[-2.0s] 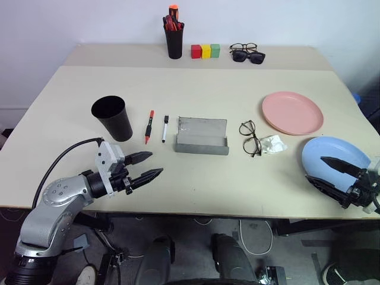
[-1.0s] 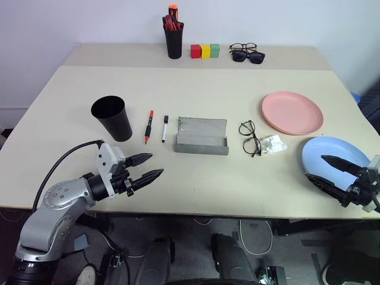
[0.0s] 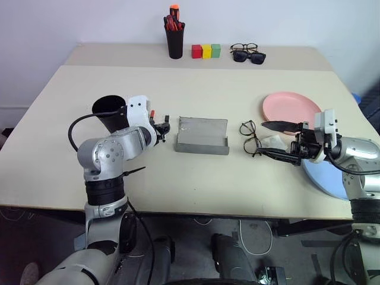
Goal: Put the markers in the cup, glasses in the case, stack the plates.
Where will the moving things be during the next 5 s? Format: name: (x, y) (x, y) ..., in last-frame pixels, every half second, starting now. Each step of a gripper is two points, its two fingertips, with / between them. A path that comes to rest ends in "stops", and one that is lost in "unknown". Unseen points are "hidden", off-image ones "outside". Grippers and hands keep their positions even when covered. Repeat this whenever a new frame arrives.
left gripper: (152, 123)/(168, 126) (144, 120)/(159, 121) (141, 125)/(156, 126) (145, 128)/(155, 128) (146, 127)/(151, 127) (143, 126)/(156, 125) (141, 127)/(157, 126) (142, 126)/(158, 125) (143, 125)/(159, 125) (147, 131)/(163, 131) (145, 132)/(159, 132)
right gripper: (261, 123)/(256, 148) (261, 124)/(256, 149) (264, 126)/(259, 151) (267, 125)/(260, 150) (268, 125)/(261, 149) (268, 122)/(261, 145) (269, 122)/(261, 145) (271, 123)/(263, 146) (273, 122)/(264, 145) stops

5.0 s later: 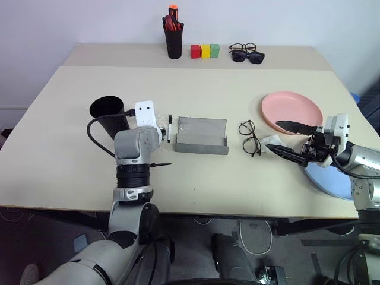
red and black marker: hidden (148, 126) (166, 107) (170, 62) (144, 66) (117, 71) (102, 76) (102, 81) (110, 96) (106, 100) (104, 99)
left gripper: (145, 132)/(159, 132) (147, 132)/(151, 132) (161, 116)/(166, 117) (163, 78)/(168, 78) (139, 81)/(144, 82) (114, 85)/(121, 85) (100, 88)/(106, 88) (100, 92)/(106, 92) (93, 95)/(116, 97) (92, 95)/(119, 97) (91, 95)/(115, 97)
right gripper: (275, 122)/(265, 145) (275, 122)/(265, 144) (274, 126)/(266, 149) (270, 126)/(263, 151) (259, 121)/(254, 146) (248, 116)/(244, 142) (244, 115)/(240, 140) (246, 115)/(242, 140) (248, 115)/(243, 140) (249, 115)/(244, 140) (251, 116)/(246, 140)

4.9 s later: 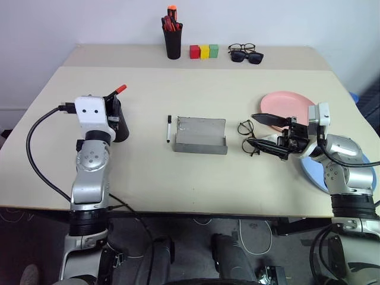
left gripper: (90, 95)/(115, 96) (96, 96)/(114, 99) (101, 98)/(113, 102) (100, 99)/(109, 104) (110, 97)/(118, 102) (99, 99)/(106, 102) (93, 103)/(98, 106) (99, 102)/(105, 105) (103, 98)/(110, 102) (104, 97)/(110, 102) (101, 98)/(106, 102)
right gripper: (251, 116)/(246, 140) (253, 118)/(248, 144) (254, 121)/(251, 148) (254, 120)/(250, 147) (256, 119)/(251, 146) (254, 119)/(250, 145) (254, 120)/(249, 145) (256, 121)/(251, 147) (258, 120)/(253, 146) stops

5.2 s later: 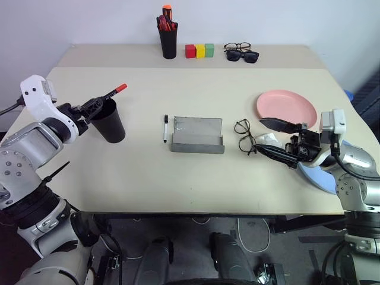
red and black marker: (103, 98) (104, 98) (106, 98) (107, 97) (105, 95) (105, 95) (105, 95) (105, 95) (106, 91) (106, 68) (91, 58)
left gripper: (98, 98)/(103, 102) (107, 95)/(111, 98) (120, 90)/(123, 94) (117, 75)/(119, 80) (135, 87)/(136, 91) (129, 86)/(129, 91) (121, 89)/(123, 97) (119, 95)/(126, 107) (128, 91)/(132, 99) (128, 55)/(132, 60) (92, 23)/(99, 25)
right gripper: (259, 120)/(254, 145) (262, 119)/(255, 144) (264, 118)/(257, 143) (260, 121)/(252, 145) (258, 127)/(250, 150) (261, 126)/(253, 150) (263, 126)/(254, 149) (266, 132)/(256, 154) (270, 131)/(259, 153) (270, 125)/(259, 147) (265, 119)/(257, 142)

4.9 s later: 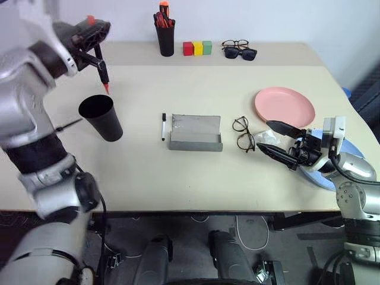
red and black marker: (99, 56) (58, 65) (70, 72) (80, 80) hidden (101, 118) (101, 118) (101, 118) (102, 118) (98, 118) hidden
white marker with black cap: (164, 127) (166, 128) (166, 128) (166, 128) (167, 128) (170, 128) (170, 128) (170, 128) (170, 127) hidden (97, 50)
gray glasses case: (198, 134) (198, 134) (198, 134) (198, 134) (199, 134) (202, 135) (202, 135) (203, 135) (205, 135) (210, 134) (212, 134)
black cup: (101, 118) (104, 118) (104, 118) (104, 118) (106, 118) (109, 116) stops
left gripper: (104, 21)/(110, 24) (44, 27)/(52, 27) (56, 38)/(64, 37) (68, 53)/(85, 51) (91, 72)/(119, 69) (145, 104)/(165, 103) (164, 120)/(179, 120) (166, 123)/(177, 123) (170, 115)/(174, 115) (160, 72)/(165, 72) (91, 39)/(98, 39)
right gripper: (266, 122)/(256, 144) (261, 109)/(258, 135) (254, 108)/(252, 135) (258, 108)/(255, 135) (267, 111)/(261, 136) (277, 117)/(268, 141) (280, 121)/(271, 144) (281, 122)/(271, 146) (280, 121)/(271, 146) (270, 121)/(262, 145) (238, 123)/(235, 148)

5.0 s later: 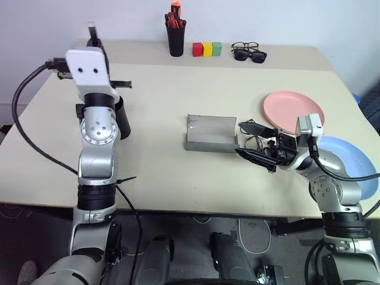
red and black marker: hidden hidden hidden (103, 122) (111, 119) (119, 116) (119, 116) (119, 116) (119, 116) (117, 117) (115, 117)
white marker with black cap: (97, 50) (96, 68) hidden (112, 122) hidden hidden hidden hidden hidden hidden hidden
gray glasses case: (212, 134) (212, 134) (212, 134) (208, 134) (211, 135) (214, 135) (211, 144) (207, 156) stops
left gripper: (91, 39)/(98, 39) (90, 57)/(97, 57) (83, 75)/(107, 77) (186, 102)/(199, 116) (194, 124)/(201, 134) (202, 146)/(203, 152) (200, 155)/(202, 161) (199, 167)/(201, 173) (209, 138)/(215, 156) (208, 118)/(216, 144) (203, 130)/(209, 157)
right gripper: (238, 123)/(235, 148) (237, 123)/(235, 147) (244, 122)/(241, 145) (264, 146)/(257, 166) (291, 161)/(277, 181) (318, 177)/(297, 197) (311, 171)/(291, 191) (301, 166)/(284, 186) (294, 145)/(277, 162) (276, 132)/(261, 146) (267, 130)/(254, 142)

